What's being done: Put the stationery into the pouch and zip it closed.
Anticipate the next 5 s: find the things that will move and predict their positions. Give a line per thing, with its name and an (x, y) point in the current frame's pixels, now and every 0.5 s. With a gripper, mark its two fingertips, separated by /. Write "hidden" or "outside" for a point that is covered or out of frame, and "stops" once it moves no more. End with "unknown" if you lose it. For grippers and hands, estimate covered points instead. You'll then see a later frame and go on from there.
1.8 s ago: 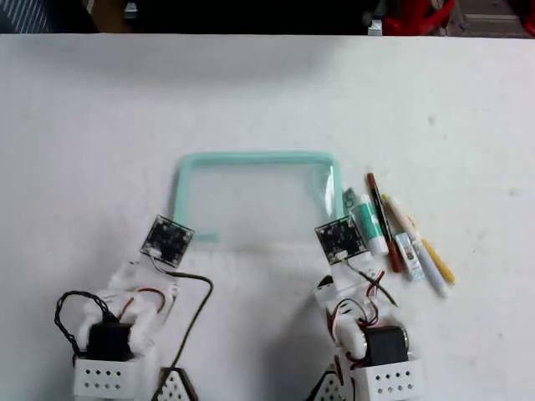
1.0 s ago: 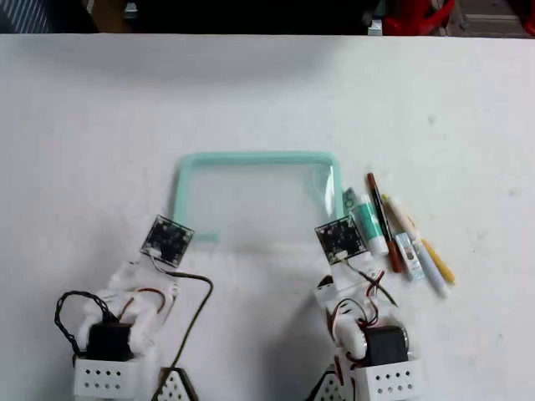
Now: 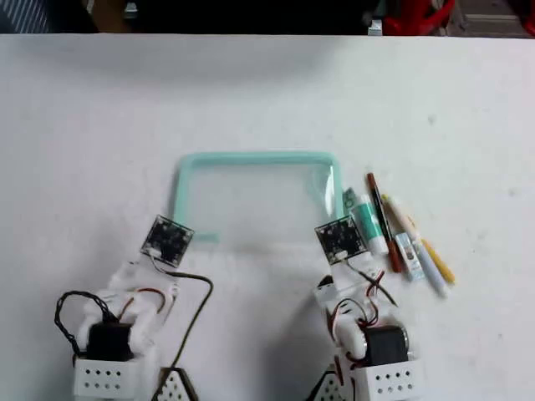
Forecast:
right gripper: (335, 269)/(344, 267) (335, 269)/(344, 267) (335, 269)/(344, 267) (335, 269)/(344, 267) (334, 269)/(343, 267) (334, 262)/(343, 260) (338, 250)/(347, 248) (344, 250)/(353, 248) (349, 249)/(358, 248) (350, 247)/(359, 246) (351, 244)/(361, 243)

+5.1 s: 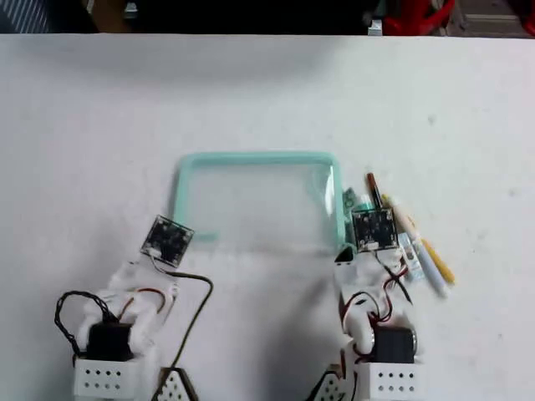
left gripper: (157, 262)/(164, 265) (161, 254)/(168, 256) (167, 227)/(174, 230) (189, 195)/(194, 196) (200, 219)/(205, 220) (201, 230)/(251, 242) (201, 228)/(219, 231) (201, 227)/(214, 230) (201, 227)/(214, 229) (188, 218)/(202, 218) (168, 207)/(187, 207)
right gripper: (351, 244)/(362, 243) (351, 241)/(364, 240) (351, 240)/(364, 239) (351, 240)/(364, 239) (351, 239)/(366, 238) (351, 240)/(366, 239) (350, 242)/(366, 241) (351, 239)/(368, 238) (351, 239)/(369, 239) (351, 238)/(374, 237) (344, 212)/(376, 207)

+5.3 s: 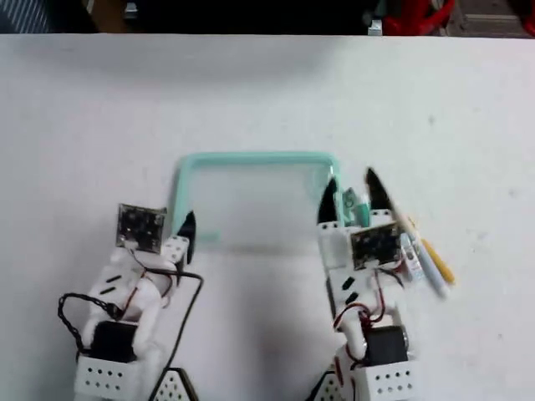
left gripper: (166, 209)/(192, 211) (166, 214)/(195, 218) (164, 219)/(194, 224) (164, 204)/(195, 210) (164, 185)/(196, 192) (162, 196)/(196, 202) (163, 196)/(196, 202) (162, 195)/(193, 201) (158, 194)/(185, 198) (153, 191)/(176, 194) (151, 190)/(175, 193)
right gripper: (334, 176)/(369, 167) (342, 189)/(380, 181) (330, 208)/(369, 197) (324, 213)/(362, 201) (321, 213)/(358, 201) (320, 213)/(357, 201) (324, 213)/(361, 201) (327, 212)/(363, 201) (327, 212)/(363, 201) (327, 212)/(363, 201) (360, 206)/(395, 199)

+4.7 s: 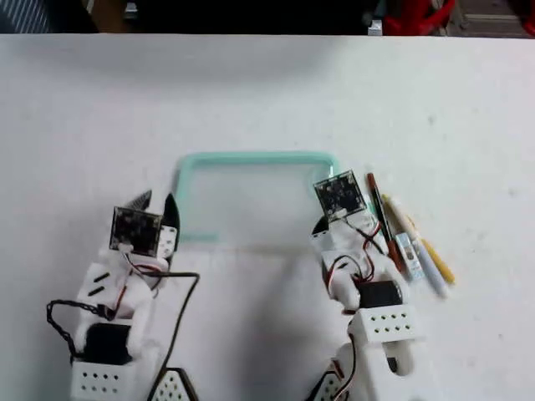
clear zip pouch with mint trim: (258, 203) (258, 203) (258, 203) (236, 203) (222, 203) (223, 203) (223, 203) (224, 193) (221, 184) (222, 193) (233, 206)
left gripper: (151, 190)/(171, 192) (151, 190)/(178, 194) (161, 194)/(189, 200) (159, 199)/(185, 204) (155, 200)/(181, 206) (156, 201)/(185, 206) (165, 204)/(203, 214) (189, 211)/(230, 237) (203, 218)/(244, 252) (200, 203)/(241, 235) (208, 206)/(243, 233)
right gripper: (327, 212)/(363, 201) (383, 202)/(416, 198) (341, 219)/(361, 199) (307, 247)/(321, 223) (291, 262)/(300, 243) (299, 262)/(304, 252) (296, 254)/(301, 246) (289, 221)/(294, 212) (275, 199)/(280, 191) (253, 217)/(258, 209) (249, 228)/(254, 220)

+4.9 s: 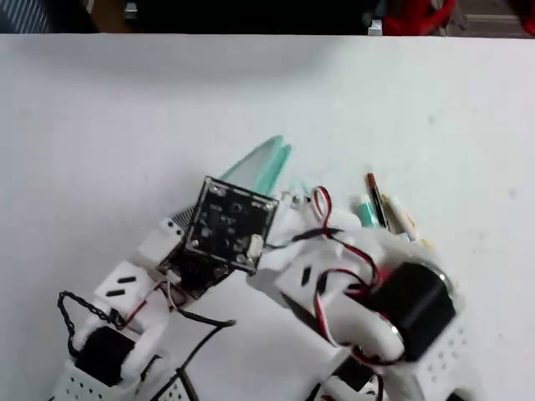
clear zip pouch with mint trim: (232, 204) (236, 213) (237, 209) (237, 200) (206, 187) (208, 183) (221, 185) (225, 187) (226, 191) (229, 193) (232, 193)
left gripper: (206, 205)/(243, 234) (219, 210)/(242, 231) (220, 210)/(234, 225) (215, 207)/(229, 222) (183, 195)/(198, 201) (185, 191)/(203, 192) (201, 191)/(219, 192) (201, 195)/(230, 199) (196, 204)/(241, 213) stops
right gripper: (247, 235)/(252, 226) (254, 200)/(260, 192) (275, 158)/(282, 151) (291, 145)/(306, 133) (346, 165)/(372, 150) (382, 195)/(410, 177) (364, 210)/(392, 190) (322, 170)/(351, 154) (295, 143)/(324, 129) (339, 154)/(370, 142) (396, 185)/(427, 174)

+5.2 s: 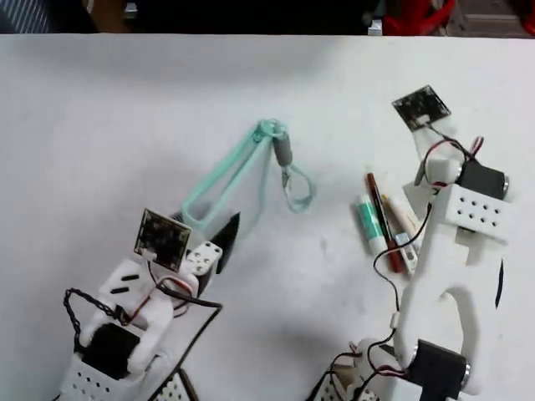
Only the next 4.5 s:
clear zip pouch with mint trim: (232, 193) (229, 191) (223, 186) stops
pastel pink and lavender pen: (418, 246) (421, 244) (427, 239) (429, 233) (422, 228) (381, 217) (354, 217) stops
yellow pen: (420, 239) (423, 237) (433, 234) (433, 228) (423, 224) hidden hidden hidden (359, 194) (354, 174)
right gripper: (411, 200)/(441, 189) (410, 220)/(436, 207) (416, 232)/(440, 220) (420, 229)/(437, 220) (412, 226)/(427, 216) (392, 218)/(405, 208) (368, 220)/(378, 209) (338, 217)/(345, 206) (342, 199)/(349, 188) (342, 180)/(349, 170)

